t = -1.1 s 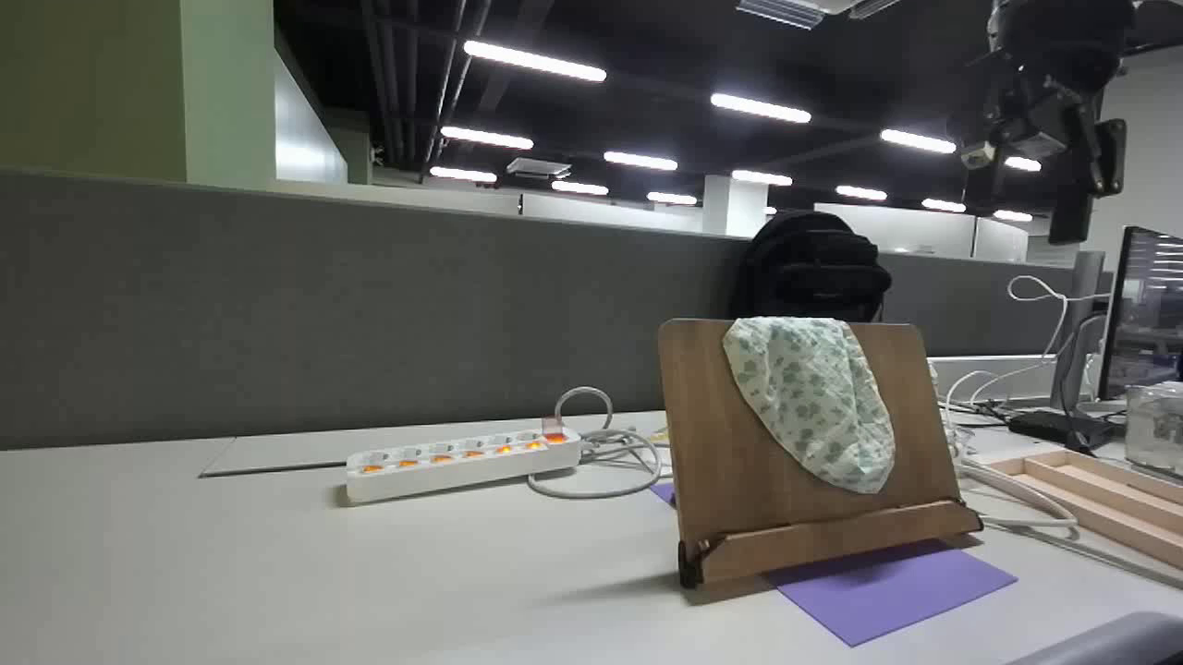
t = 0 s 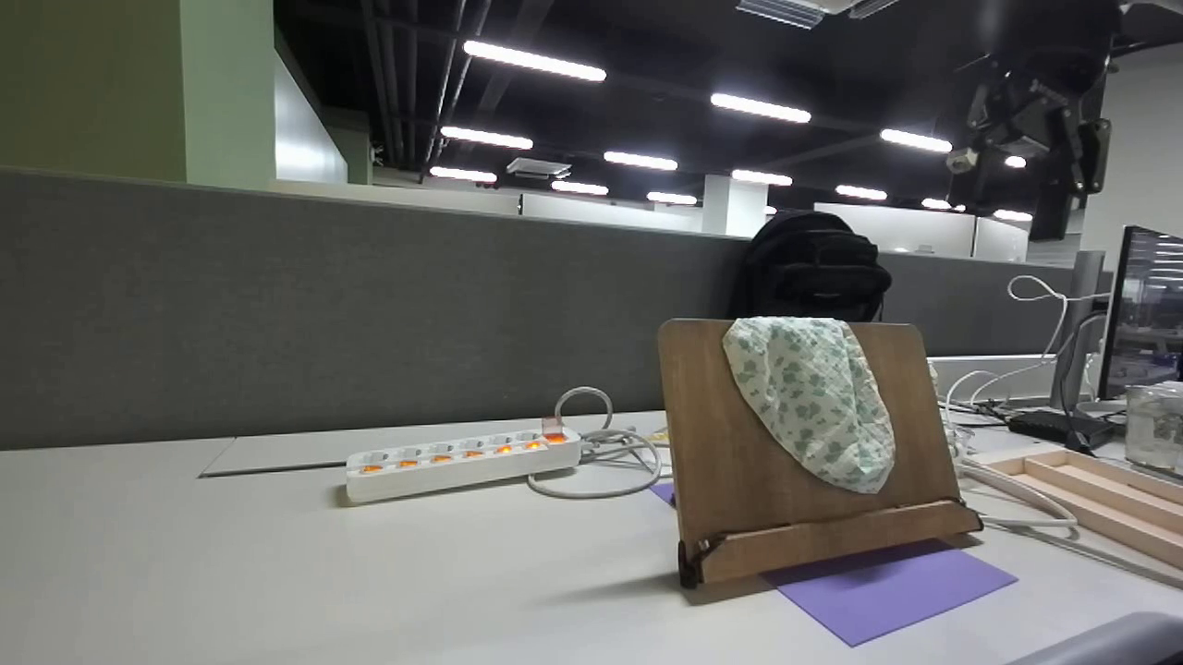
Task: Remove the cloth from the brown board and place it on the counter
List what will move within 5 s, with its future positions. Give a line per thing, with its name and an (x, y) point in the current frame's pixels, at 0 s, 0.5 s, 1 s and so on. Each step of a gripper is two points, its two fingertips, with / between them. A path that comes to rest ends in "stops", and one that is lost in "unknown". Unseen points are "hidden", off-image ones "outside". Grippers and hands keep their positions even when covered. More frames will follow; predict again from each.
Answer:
green patterned white cloth: (813, 395) (813, 395) (813, 395) (813, 395) (813, 395) (812, 397) (803, 398) (729, 400) (602, 433) (537, 496) (542, 556)
robot gripper: (961, 207)/(1046, 240) (888, 227)/(957, 242) (836, 253)/(898, 270) (825, 285)/(885, 297) (821, 317)/(874, 324) (817, 339)/(858, 342) (811, 347)/(832, 346) (733, 340)/(744, 335) (608, 358)/(618, 352) (551, 406)/(569, 393) (555, 453)/(584, 429)

